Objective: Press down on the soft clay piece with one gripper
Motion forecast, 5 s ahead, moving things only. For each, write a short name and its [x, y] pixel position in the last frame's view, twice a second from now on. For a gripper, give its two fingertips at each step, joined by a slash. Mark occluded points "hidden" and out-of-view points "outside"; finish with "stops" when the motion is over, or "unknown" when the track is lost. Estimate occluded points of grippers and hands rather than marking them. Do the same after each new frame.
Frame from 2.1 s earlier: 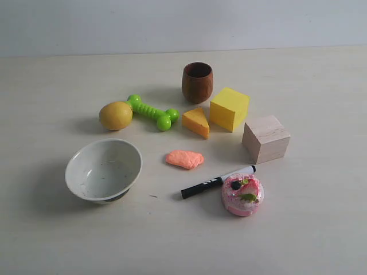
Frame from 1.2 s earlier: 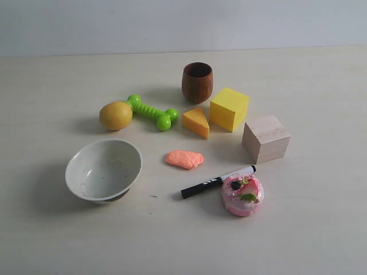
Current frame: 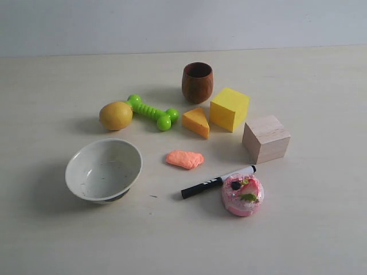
robot's right gripper: outside outside [280, 38]/[280, 38] outside [257, 29]/[257, 29] [208, 83]/[208, 83] [203, 126]/[203, 126] [192, 145]/[192, 145] [189, 151]/[189, 151] [186, 155]/[186, 155] [184, 159]/[184, 159]

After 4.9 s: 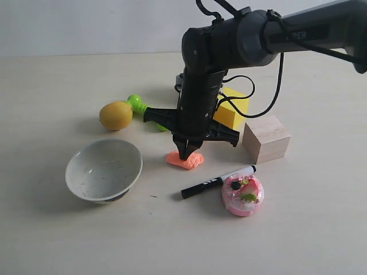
robot's right gripper: [184, 156]/[184, 156] [183, 165]/[184, 165] [184, 169]/[184, 169] [184, 170]/[184, 170] [184, 167]/[184, 168] [183, 163]/[184, 163] [184, 163]/[184, 163] [184, 160]/[184, 160] [185, 160]/[185, 160] [183, 156]/[183, 156] [173, 98]/[173, 98]

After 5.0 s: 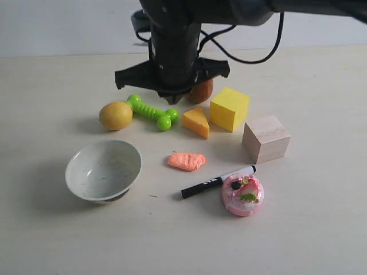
robot's right gripper: [173, 98]/[173, 98] [177, 63]/[177, 63] outside outside outside outside outside outside outside outside outside

